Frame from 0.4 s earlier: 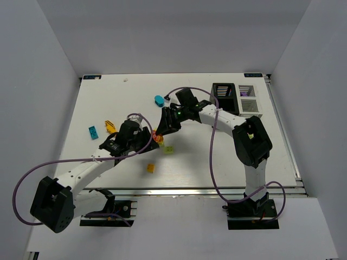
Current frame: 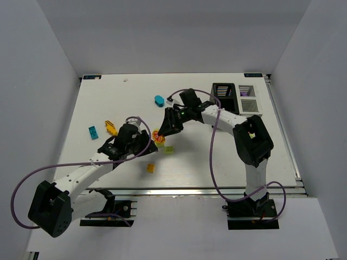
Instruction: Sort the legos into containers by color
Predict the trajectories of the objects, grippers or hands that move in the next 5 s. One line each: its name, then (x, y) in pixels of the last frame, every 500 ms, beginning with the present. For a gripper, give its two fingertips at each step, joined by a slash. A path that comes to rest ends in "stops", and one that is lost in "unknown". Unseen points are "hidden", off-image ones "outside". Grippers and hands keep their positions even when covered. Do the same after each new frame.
orange round lego: (158, 137) (170, 139) (182, 140) (191, 138) (193, 129) (195, 119) (214, 102) (240, 92) (248, 102) hidden hidden
purple lego: hidden hidden hidden (162, 117) (163, 113) (164, 110) (167, 106) (173, 100) (181, 95) (184, 108) (179, 114)
robot's left gripper: (152, 150)/(157, 148) (151, 151)/(156, 149) (157, 134)/(162, 133) (165, 121)/(169, 120) (165, 119)/(170, 118) (165, 119)/(170, 117) (166, 112)/(171, 111) (176, 103)/(180, 101) (181, 101)/(185, 99) (188, 111)/(192, 111) (176, 117)/(181, 119)
robot's right gripper: (158, 134)/(162, 135) (161, 134)/(165, 134) (182, 135)/(185, 132) (192, 142)/(195, 138) (192, 141)/(195, 136) (193, 138)/(196, 133) (217, 89)/(222, 86) (246, 93)/(252, 91) (246, 103)/(252, 101) (237, 103)/(249, 94) (187, 107)/(196, 105)

